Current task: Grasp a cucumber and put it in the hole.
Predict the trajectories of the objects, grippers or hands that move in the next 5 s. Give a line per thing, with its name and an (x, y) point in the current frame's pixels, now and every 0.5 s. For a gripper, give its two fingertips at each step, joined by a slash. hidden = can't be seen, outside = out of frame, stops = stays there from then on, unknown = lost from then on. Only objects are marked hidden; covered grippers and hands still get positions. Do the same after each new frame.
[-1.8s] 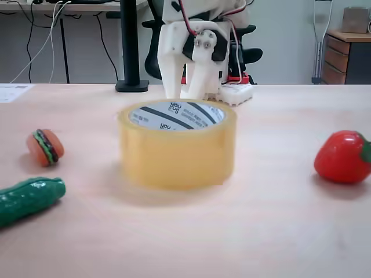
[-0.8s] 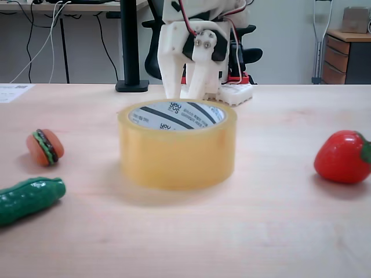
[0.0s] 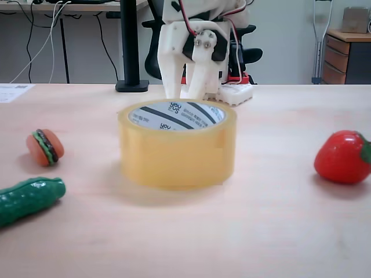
white robot gripper: (177, 116)/(188, 117) (177, 116)/(189, 117) (177, 116)/(190, 117) (174, 115)/(186, 117) outside outside outside outside outside (0, 181)/(51, 195) (0, 199)/(37, 222)

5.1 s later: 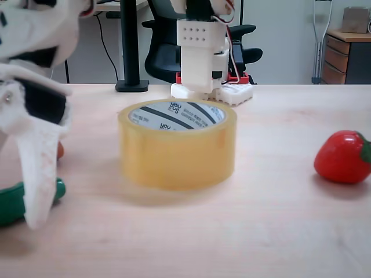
green toy cucumber: (21, 202) (21, 202) (18, 202) (17, 202) (16, 202) (29, 179) (44, 110) (137, 66) (182, 60) (178, 76) (174, 107)
white robot gripper: (0, 203)/(35, 228) (0, 204)/(28, 229) (0, 203)/(22, 226) (0, 204)/(28, 223) (3, 203)/(28, 222) (20, 183)/(49, 196) (31, 114)/(62, 128) (122, 79)/(158, 85) (167, 74)/(203, 78) (163, 88)/(199, 93) (155, 85)/(220, 81)

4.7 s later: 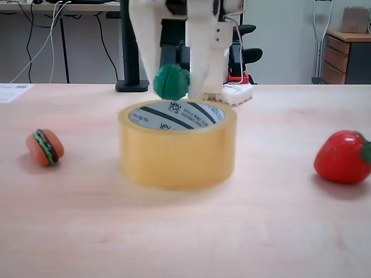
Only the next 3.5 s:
green toy cucumber: (172, 82) (176, 123) (179, 148) stops
white robot gripper: (157, 93)/(193, 98) (153, 79)/(237, 70) (156, 59)/(258, 46) (168, 50)/(245, 47) (173, 73)/(240, 73) (175, 96)/(236, 98) (177, 110)/(221, 113) (179, 115)/(208, 117)

